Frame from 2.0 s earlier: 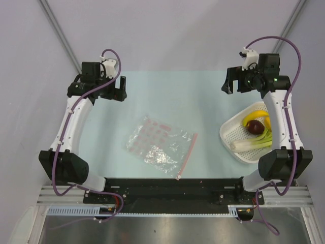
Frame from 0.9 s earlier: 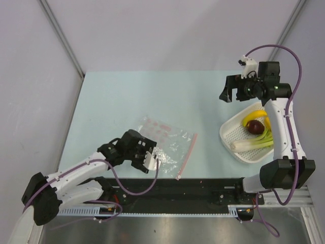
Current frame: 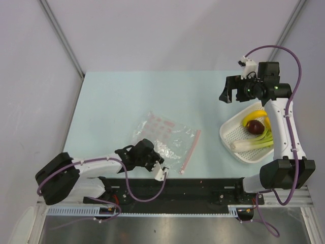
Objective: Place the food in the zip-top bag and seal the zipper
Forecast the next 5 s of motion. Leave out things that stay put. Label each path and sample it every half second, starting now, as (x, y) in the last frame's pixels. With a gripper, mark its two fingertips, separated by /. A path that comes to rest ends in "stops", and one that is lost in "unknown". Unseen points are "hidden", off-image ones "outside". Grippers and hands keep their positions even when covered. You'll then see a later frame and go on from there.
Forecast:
clear zip-top bag: (167, 142) (169, 133) (168, 127) (165, 125) (164, 124) (164, 124) (164, 123) (164, 122) (165, 117) (175, 115) (174, 116)
robot's left gripper: (159, 155)/(157, 160) (164, 132)/(164, 132) (156, 122)/(156, 122) (155, 115)/(155, 115) (156, 112)/(156, 112) (157, 113)/(157, 113) (157, 113)/(157, 113) (158, 114)/(158, 114) (145, 95)/(154, 97) (158, 94)/(171, 104) (173, 109)/(183, 118)
robot's right gripper: (220, 98)/(236, 96) (210, 95)/(223, 97) (208, 110)/(218, 103) (197, 125)/(202, 111) (188, 142)/(189, 131) (187, 138)/(188, 130) (185, 143)/(187, 134) (181, 138)/(183, 132) (183, 125)/(183, 125) (184, 112)/(184, 112) (180, 115)/(180, 115)

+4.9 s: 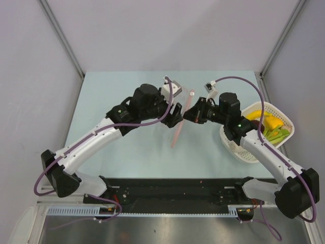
clear zip-top bag: (174, 116) (173, 115) (177, 113) (176, 115) (172, 115) (168, 118) (166, 117) (165, 115) (162, 113) (159, 112) (158, 111)
robot's left gripper: (172, 108)/(182, 118) (177, 109)/(181, 112) (171, 105)/(171, 105) (180, 108)/(183, 111) (175, 106)/(175, 106) (180, 112)/(180, 112) (180, 110)/(180, 110) (179, 107)/(179, 107) (175, 105)/(175, 105) (173, 102)/(173, 102) (171, 100)/(171, 100)
robot's right gripper: (180, 116)/(180, 116) (180, 114)/(180, 114) (189, 117)/(189, 117) (184, 118)/(184, 118) (198, 115)/(201, 114) (220, 112)/(234, 111) (263, 122)/(279, 133) (269, 131)/(282, 143) (266, 136)/(276, 146) (263, 135)/(272, 145) (261, 139)/(262, 139)

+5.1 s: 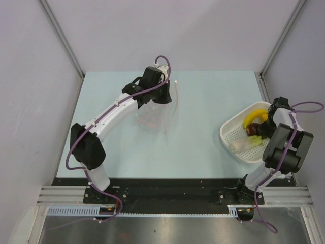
clear zip-top bag: (157, 111) (156, 112) (160, 110) (165, 108) (174, 107) (178, 104) (178, 99) (180, 103) stops
celery bunch: (255, 142) (253, 131) (225, 92) (196, 69) (190, 72) (183, 82) (181, 87) (181, 89) (178, 100) (179, 103) (179, 105)
robot's left gripper: (171, 100)/(171, 100) (170, 103)/(170, 103) (174, 99)/(174, 99) (179, 93)/(179, 93) (182, 92)/(182, 92) (183, 86)/(183, 86) (182, 82)/(182, 82) (181, 87)/(181, 87) (180, 87)/(180, 87) stops
robot's right gripper: (262, 138)/(262, 139) (265, 119)/(266, 120) (231, 76)/(232, 76) (198, 53)/(199, 53) (189, 54)/(190, 54) (180, 67)/(181, 67) (180, 78)/(181, 78) (180, 76)/(181, 76) (171, 96)/(172, 95) (176, 92)/(189, 83) (187, 97)/(193, 96)

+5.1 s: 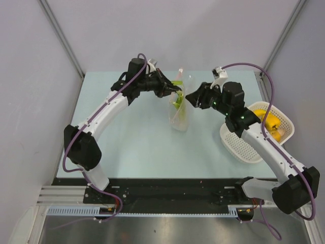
clear zip-top bag: (181, 102) (180, 102) (179, 101) (179, 101) (180, 101) (178, 101) (175, 106) (179, 111) (190, 111) (194, 115) (191, 120)
celery bunch: (179, 105) (179, 104) (178, 103) (179, 104) (179, 104) (179, 104) (174, 109) (176, 113) (185, 116) (189, 119) (188, 123)
robot's left gripper: (181, 90)/(181, 90) (180, 89)/(180, 89) (179, 87)/(179, 87) (179, 89)/(179, 89) (179, 90)/(179, 90) (173, 75)/(173, 75) (165, 88)/(165, 88) (172, 92)/(172, 92) (195, 93)/(195, 93) (198, 101)/(198, 101) (193, 109)/(193, 109)
robot's right gripper: (186, 96)/(192, 96) (184, 100)/(193, 99) (171, 116)/(180, 113) (176, 109)/(183, 110) (178, 112)/(178, 112) (186, 101)/(186, 101) (181, 102)/(181, 102) (193, 110)/(193, 110) (227, 105)/(240, 105) (248, 119)/(264, 122) (252, 126)/(268, 129)

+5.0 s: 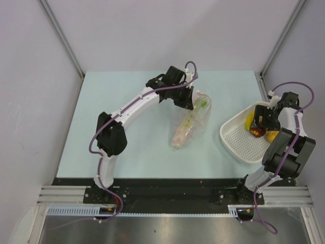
clear zip-top bag: (191, 119) (188, 122) (186, 119) (187, 118) (184, 117) (187, 118) (187, 117) (185, 116) (183, 114) (180, 111) (182, 108)
celery bunch: (188, 123) (185, 126) (182, 125) (181, 125) (177, 124) (180, 124) (180, 124) (178, 122) (177, 121) (176, 118) (181, 113)
dark red apple: (258, 130) (256, 129) (258, 124) (220, 91) (201, 100) (194, 119) (192, 120) (189, 118) (186, 118) (174, 124) (173, 125)
yellow banana: (255, 116) (253, 116) (254, 116) (254, 116) (254, 116) (254, 116) (254, 116) (254, 117) (252, 114) (247, 100) (211, 81)
orange fruit: (274, 136) (274, 136) (274, 136) (274, 136) hidden (274, 136) (274, 136) (274, 136) hidden (264, 135) (266, 140)
robot's left gripper: (193, 109)/(193, 109) (189, 111)/(189, 111) (188, 106)/(188, 106) (192, 104)/(192, 104) (191, 99)/(191, 99) (193, 97)/(193, 97) (189, 96)/(189, 96) (185, 94)/(185, 94) (184, 93)/(184, 93) (183, 88)/(183, 88) (184, 92)/(184, 92)
robot's right gripper: (252, 126)/(268, 129) (255, 127)/(262, 128) (255, 120)/(265, 122) (219, 88)/(227, 86) (198, 102)/(206, 99) (205, 102)/(218, 97) (249, 104)/(260, 108) (249, 118)/(257, 121) (247, 122)/(250, 124) (244, 104)/(248, 105) (204, 88)/(205, 87)

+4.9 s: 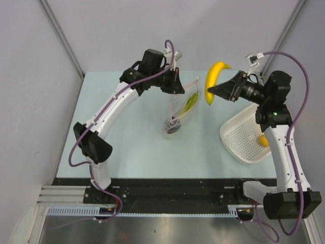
yellow banana: (213, 81) (189, 73) (183, 85) (181, 100) (182, 102) (182, 102) (182, 103) (182, 103) (181, 104) stops
orange fruit: (266, 140) (265, 139) hidden hidden (265, 139) (265, 139) (265, 139) (265, 139) hidden (187, 86) (181, 107)
robot's left gripper: (184, 92)/(184, 92) (182, 88)/(182, 88) (180, 85)/(180, 85) (181, 85)/(181, 85) (180, 85)/(180, 85) (180, 86)/(180, 86) (178, 89)/(178, 89) stops
robot's right gripper: (209, 89)/(211, 89) (186, 80)/(186, 81) (177, 92)/(177, 94) (180, 88)/(181, 98) (202, 75)/(203, 81) (243, 107)/(256, 110) (256, 142)/(271, 140) (257, 141)/(272, 139) (243, 124)/(253, 122) (191, 91)/(198, 86) (176, 95)/(186, 87)

